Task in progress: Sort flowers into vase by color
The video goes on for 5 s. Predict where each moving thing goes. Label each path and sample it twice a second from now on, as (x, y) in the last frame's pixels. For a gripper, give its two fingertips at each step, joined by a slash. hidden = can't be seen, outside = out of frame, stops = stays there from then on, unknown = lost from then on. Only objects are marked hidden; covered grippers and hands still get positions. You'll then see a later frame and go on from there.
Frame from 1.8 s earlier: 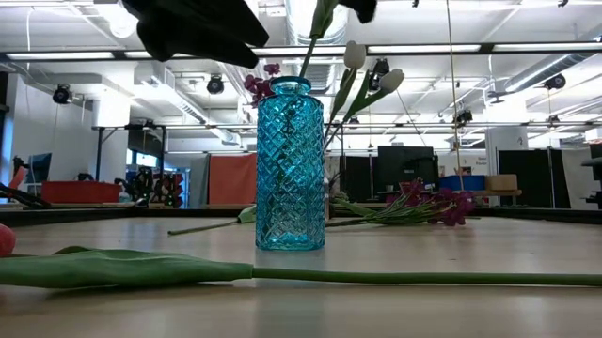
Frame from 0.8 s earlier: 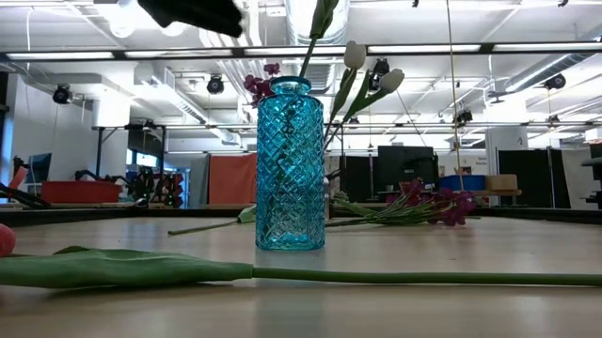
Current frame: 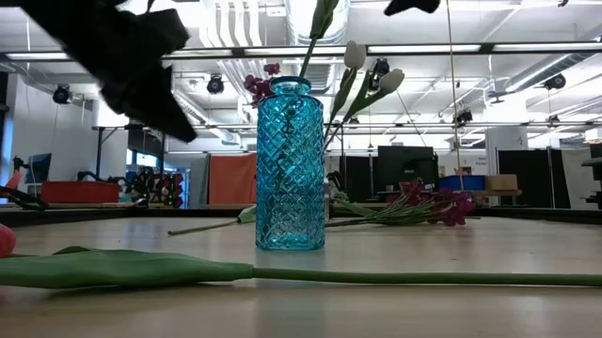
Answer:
red tulip: (235, 221) (235, 221) (235, 221) (219, 222) (171, 224) (160, 224) (160, 224) (146, 215) (149, 97) (141, 36) (159, 27)
robot's left gripper: (190, 138)/(194, 136) (204, 164)/(216, 160) (213, 217)/(229, 221) (209, 235)/(210, 235) (155, 229)/(156, 229) (170, 194)/(179, 193) (197, 223)/(208, 229) (196, 226)/(196, 226) (198, 104)/(198, 104) outside outside
robot's right gripper: outside/(389, 15) outside/(400, 33) outside/(398, 34) (394, 0)/(397, 35) (395, 0)/(397, 34) (394, 0)/(396, 34) outside/(396, 34) outside/(396, 34) outside outside outside

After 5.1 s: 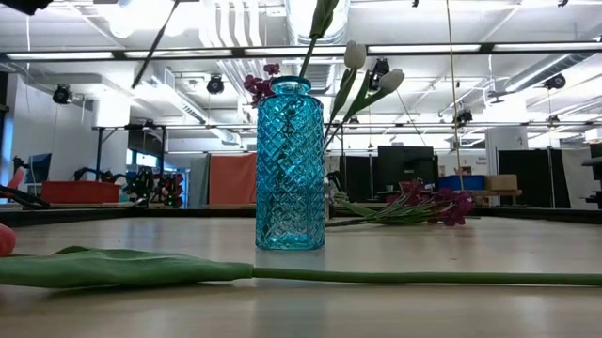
red tulip: (164, 26) (184, 21) hidden (291, 23) (301, 23) (299, 40) (292, 65) (289, 75) stops
robot's right gripper: outside outside outside outside outside outside outside outside (411, 13)/(417, 30) (404, 136)/(419, 147) (366, 191)/(376, 194)

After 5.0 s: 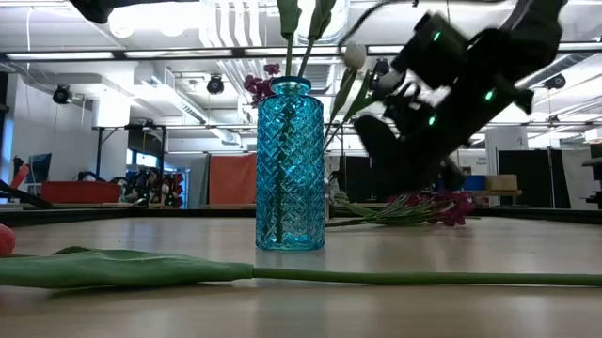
purple flower bunch: (411, 207) (415, 209) (456, 210) (456, 210) (455, 210) (451, 207) (456, 195) (428, 125) (377, 52) (344, 35) (333, 41)
robot's left gripper: outside outside (180, 0)/outside outside (180, 1)/outside (174, 6)/(180, 1) (175, 10)/(181, 2) (173, 22)/(149, 3) (195, 45)/(182, 37) (247, 59)/(241, 54) (229, 88)/(227, 85)
robot's right gripper: (366, 191)/(376, 194) (374, 221)/(378, 222) (482, 177)/(484, 178) (459, 179)/(465, 182) (426, 209)/(465, 217) (452, 225)/(479, 224) (516, 204)/(517, 204) (459, 120)/(459, 120) (383, 52)/(383, 52) (342, 46)/(342, 47) (332, 55)/(332, 55)

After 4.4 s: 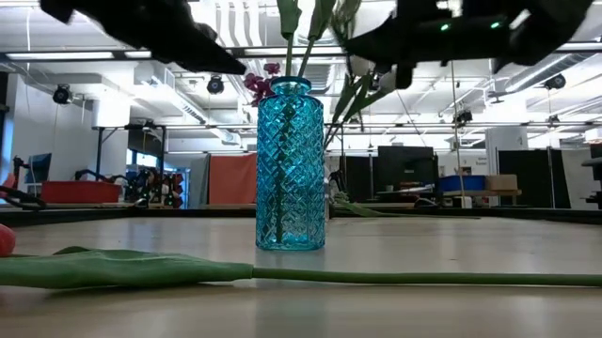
purple flower bunch: (346, 34) (335, 39) (325, 45) (314, 51) (313, 54) (311, 56) (309, 61) (307, 68) (306, 69) (304, 71) (300, 82)
robot's left gripper: (240, 70)/(235, 67) (231, 73)/(228, 68) (229, 108)/(228, 106) (249, 136)/(255, 134) (264, 151)/(278, 145) (288, 174)/(305, 177) (307, 181)/(323, 182) (308, 189)/(322, 188) (308, 191)/(321, 190) stops
robot's right gripper: (347, 47)/(347, 47) (337, 54)/(337, 54) (321, 71)/(321, 71) (320, 71)/(321, 71) (318, 73)/(318, 73) (319, 74)/(319, 74) (318, 79)/(318, 79) (317, 92)/(318, 92) (316, 99)/(317, 99) (315, 82)/(315, 82) (309, 110)/(309, 110)

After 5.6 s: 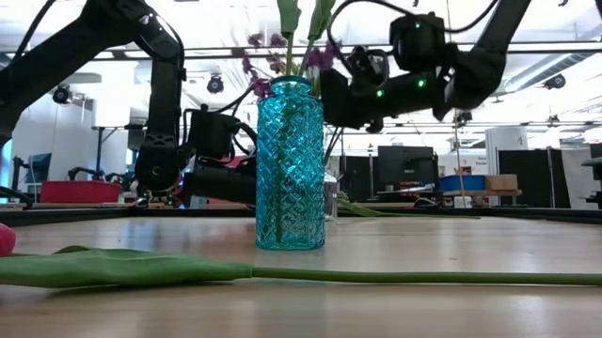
purple flower bunch: (303, 96) (322, 110) stops
black tulip: (393, 211) (393, 211) (393, 211) (393, 211) (393, 211) (393, 211) (396, 212) (418, 210) (464, 206) (479, 215) (481, 220)
robot's left gripper: (307, 197)/(320, 196) (304, 197)/(318, 197) (303, 198)/(317, 196) (296, 204)/(313, 200) (262, 199)/(275, 188) (237, 162)/(245, 138) (231, 135)/(235, 108) stops
robot's right gripper: (308, 112)/(318, 117) (334, 121)/(347, 128) (355, 121)/(368, 131) (381, 131)/(394, 141) (426, 181)/(441, 183) (428, 213)/(438, 210) (430, 220)/(439, 219) (453, 220)/(454, 220) (511, 195)/(512, 195) (521, 192)/(531, 194) (442, 217)/(455, 215)

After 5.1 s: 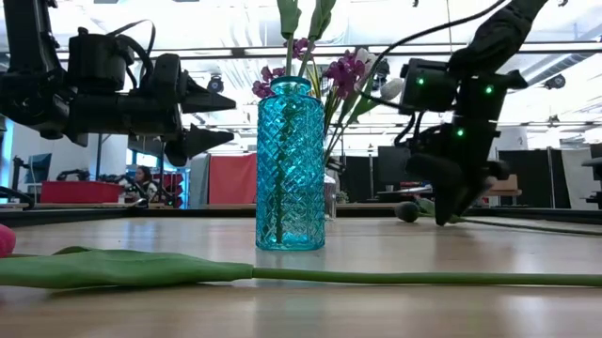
black tulip: (482, 220) (489, 192) (499, 62) (494, 30) hidden (306, 22) (307, 26) (306, 52) (302, 70) stops
robot's left gripper: (233, 134)/(235, 106) (236, 123)/(229, 87) (229, 79)/(212, 37) (225, 57)/(207, 10) (235, 86)/(224, 66) (203, 75)/(188, 50) (184, 59)/(160, 16) (186, 57)/(164, 15) (185, 61)/(163, 21) (185, 62)/(163, 23) (184, 65)/(161, 28)
robot's right gripper: (443, 222)/(453, 221) (461, 188)/(461, 188) outside outside outside outside outside outside outside outside (479, 33)/(474, 63)

